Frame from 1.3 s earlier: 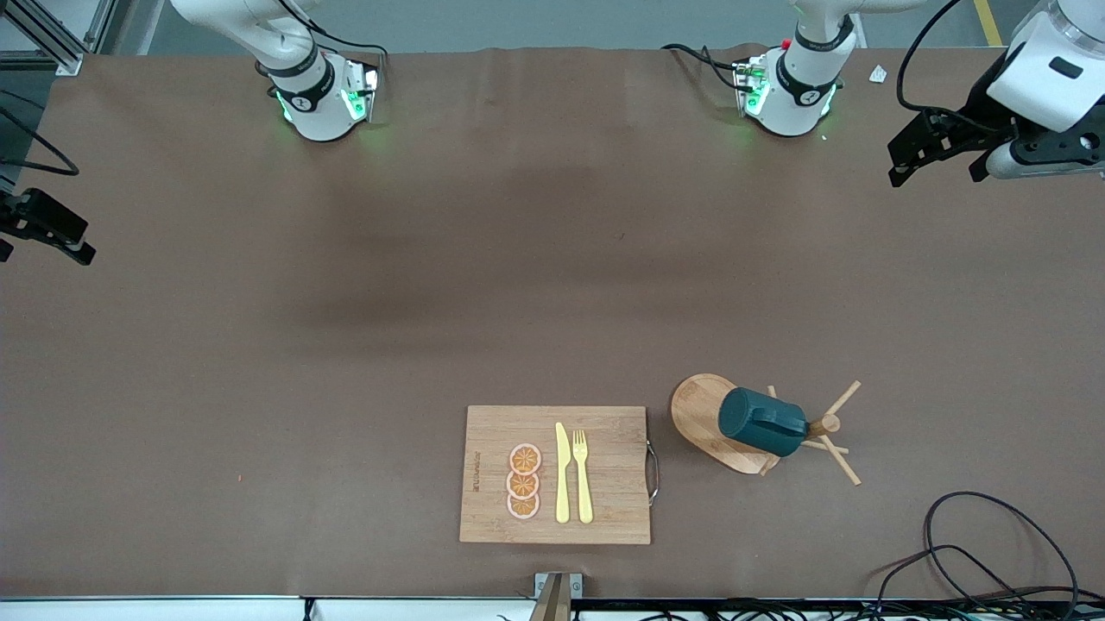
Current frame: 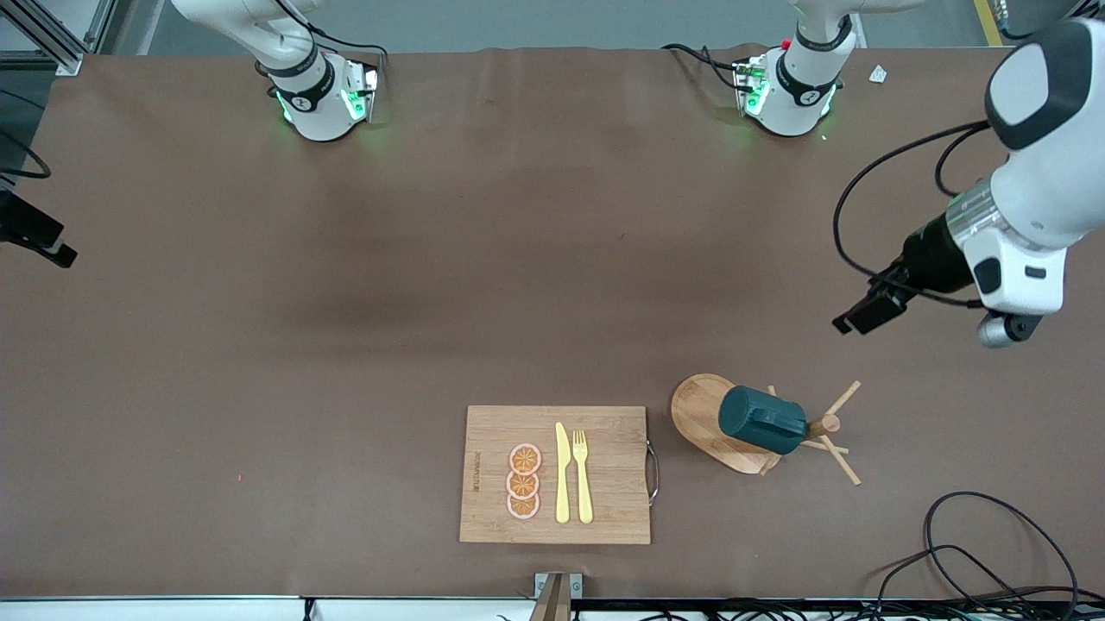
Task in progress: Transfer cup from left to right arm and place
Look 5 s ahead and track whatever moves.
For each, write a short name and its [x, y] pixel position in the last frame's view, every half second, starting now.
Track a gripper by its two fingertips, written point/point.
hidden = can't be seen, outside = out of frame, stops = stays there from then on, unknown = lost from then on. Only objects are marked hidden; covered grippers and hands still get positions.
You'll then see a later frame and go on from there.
dark teal cup: [761, 421] [761, 421] [761, 421] [761, 421] [761, 421] [761, 421] [688, 378] [598, 333] [542, 308] [508, 298] [495, 297]
robot's left gripper: [841, 326]/[873, 288] [819, 433]/[823, 380] [796, 450]/[801, 398] [779, 448]/[784, 397] [756, 444]/[761, 392] [758, 446]/[761, 399] [686, 399]/[701, 356] [564, 336]/[594, 305] [512, 307]/[548, 287] [480, 297]/[518, 289] [475, 308]/[515, 309]
robot's right gripper: outside/[70, 261] [3, 249]/[74, 253] [16, 243]/[87, 245] [16, 244]/[88, 245] [17, 245]/[90, 246] [7, 246]/[84, 248] [1, 255]/[78, 259] stops

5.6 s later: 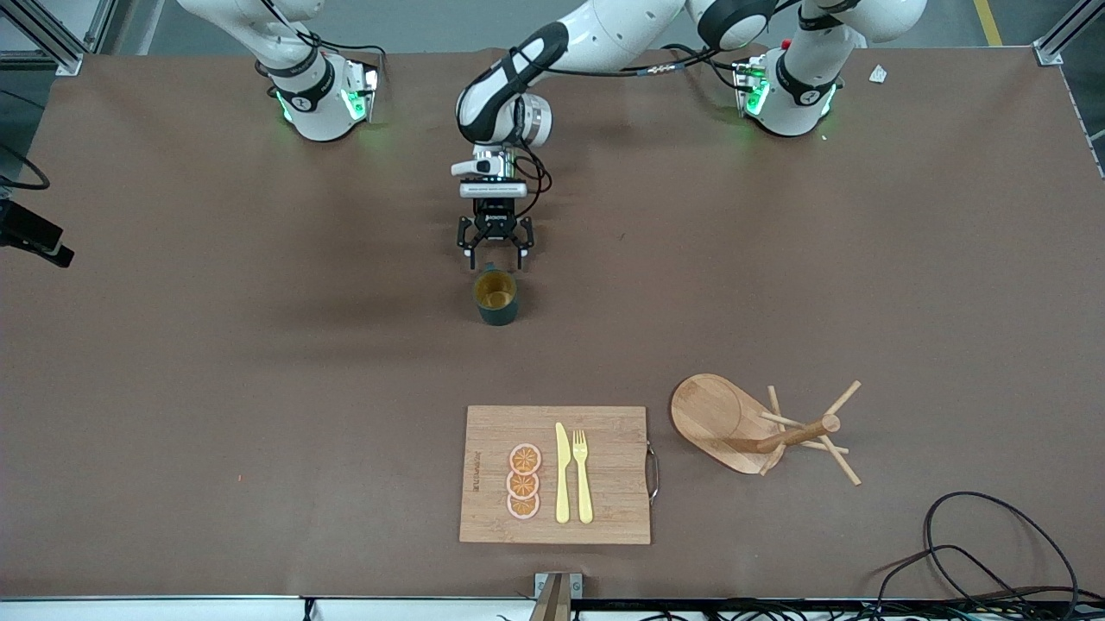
dark teal cup: [495, 297] [495, 297] [495, 297] [495, 297] [495, 297] [495, 297] [495, 297] [392, 331] [269, 363] [235, 372] [235, 373]
robot's left gripper: [474, 269]/[517, 268] [473, 228]/[516, 217] [523, 233]/[579, 214] [686, 297]/[756, 282] [809, 318]/[885, 307] [918, 267]/[997, 259] [959, 225]/[1036, 221] [930, 217]/[1004, 212] [900, 212]/[973, 207] stops
robot's right gripper: outside/[67, 260] [56, 285]/[124, 287] [172, 311]/[227, 314] [352, 310]/[401, 331] [464, 297]/[505, 322] [491, 297]/[527, 321] [504, 305]/[512, 311] [424, 331]/[426, 332] [265, 369]/[267, 370] [245, 378]/[252, 378] [182, 396]/[227, 396]

